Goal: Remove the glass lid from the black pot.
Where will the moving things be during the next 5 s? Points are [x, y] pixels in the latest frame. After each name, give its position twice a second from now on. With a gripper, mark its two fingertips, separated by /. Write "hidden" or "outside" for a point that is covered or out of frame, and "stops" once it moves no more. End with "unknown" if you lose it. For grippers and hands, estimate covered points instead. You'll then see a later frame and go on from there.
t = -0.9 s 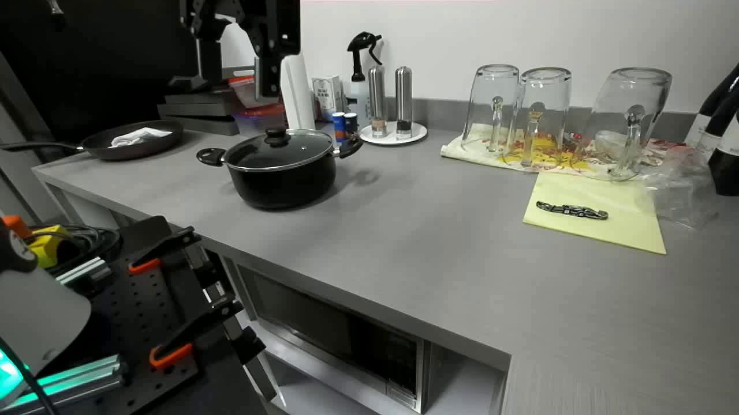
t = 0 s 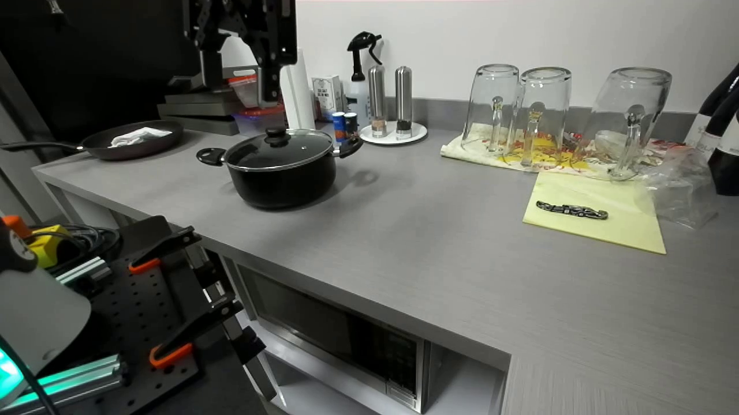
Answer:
glass lid with black knob: [278, 149] [278, 149] [278, 149] [278, 149] [278, 149] [278, 149] [278, 146] [282, 139] [304, 137] [324, 148] [340, 186]
gripper: [269, 108]/[219, 92] [268, 106]/[223, 97] [274, 114]/[234, 111] [281, 122]/[245, 120] [286, 129]/[251, 126] [290, 137]/[261, 134] [288, 136]/[270, 135] [285, 119]/[267, 118] [302, 104]/[283, 103] [342, 128]/[325, 122] [363, 169]/[348, 158]

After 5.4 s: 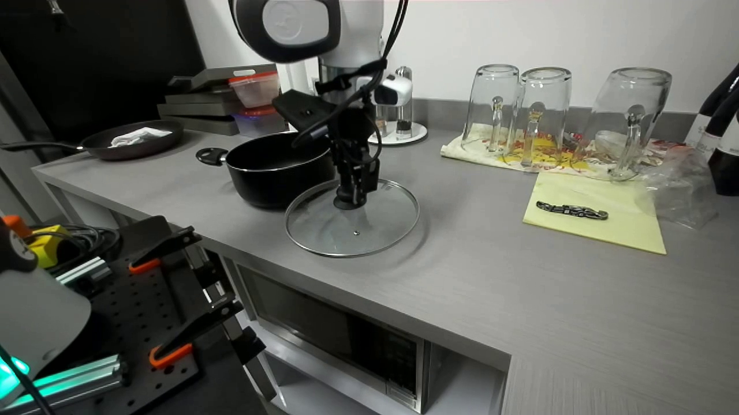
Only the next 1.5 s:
glass lid with black knob: [352, 217] [352, 222] [352, 227] [352, 232]
gripper: [360, 204]/[348, 192] [359, 220]/[347, 209] [364, 219]/[345, 202] [368, 199]/[344, 181]

